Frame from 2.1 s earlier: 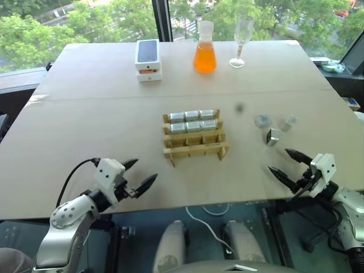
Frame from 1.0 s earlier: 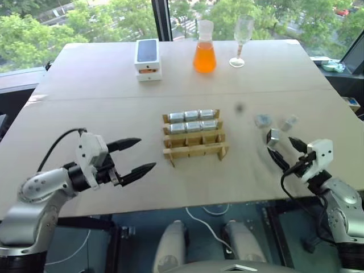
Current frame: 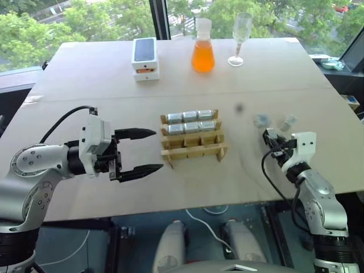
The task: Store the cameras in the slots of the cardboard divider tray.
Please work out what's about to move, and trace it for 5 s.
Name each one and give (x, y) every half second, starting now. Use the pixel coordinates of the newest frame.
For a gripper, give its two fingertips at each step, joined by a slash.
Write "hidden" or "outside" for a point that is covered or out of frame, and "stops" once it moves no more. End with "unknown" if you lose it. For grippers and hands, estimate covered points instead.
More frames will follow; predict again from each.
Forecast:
black and silver camera: (270, 136) (240, 138) (202, 140) (172, 143) (174, 144) (176, 144) (173, 144) stops
silver cube camera: (288, 123) (287, 122) (286, 122) (286, 122) hidden hidden hidden hidden hidden hidden (199, 116)
left gripper: (156, 133)/(164, 165) (147, 139)/(155, 170) (135, 145)/(145, 175) (126, 151)/(137, 180) (129, 148)/(140, 177) (135, 143)/(145, 173) (148, 138)/(155, 167) (150, 138)/(156, 167) (148, 134)/(155, 164) (146, 135)/(154, 164) (139, 141)/(148, 170)
right gripper: (265, 136)/(276, 134) (235, 140)/(244, 134) (198, 144)/(204, 134) (167, 149)/(173, 135) (185, 130)/(191, 108) (215, 110)/(226, 87) (264, 107)/(292, 102) (268, 121)/(293, 118) (274, 120)/(292, 120) (262, 114)/(275, 111) (195, 120)/(200, 106)

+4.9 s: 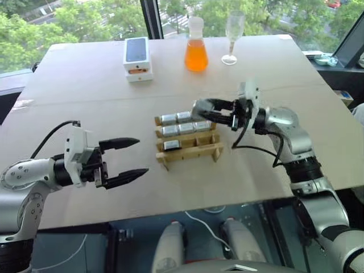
silver cube camera: (202, 110) (187, 139) (188, 140) (189, 141) (190, 141) stops
bluish silver cube camera: hidden hidden hidden hidden hidden (260, 121) (258, 121) (254, 116) (237, 111) (212, 118) (211, 121)
left gripper: (140, 140)/(149, 169) (134, 143)/(144, 172) (134, 142)/(145, 171) (138, 140)/(148, 169) (147, 136)/(156, 165) (155, 131)/(162, 160) (156, 129)/(163, 158) (166, 116)/(174, 142) (189, 100)/(197, 122) (212, 106)/(213, 127) (213, 115)/(213, 126)
right gripper: (198, 114)/(203, 100) (185, 144)/(185, 130) (186, 146)/(187, 132) (199, 139)/(203, 128) (229, 122)/(244, 117) (251, 121)/(275, 118) (250, 122)/(268, 118) (247, 118)/(259, 110) (232, 117)/(236, 101) (210, 126)/(209, 110) (210, 129)/(206, 114)

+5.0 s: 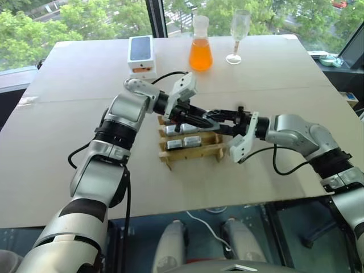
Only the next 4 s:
bluish silver cube camera: (211, 121) (217, 123) (217, 129) (216, 133) (212, 133) stops
left gripper: (213, 115)/(213, 126) (217, 118)/(220, 129) (217, 123)/(220, 134) (216, 126)/(219, 137) (210, 126)/(214, 137) (205, 125)/(210, 138) (197, 122)/(204, 138) (189, 119)/(198, 138) (166, 123)/(180, 143)
right gripper: (210, 129)/(206, 114) (231, 145)/(241, 115) (253, 166)/(262, 139) (267, 178)/(276, 151) (267, 177)/(277, 150) (267, 175)/(277, 149) (269, 174)/(279, 149) stops

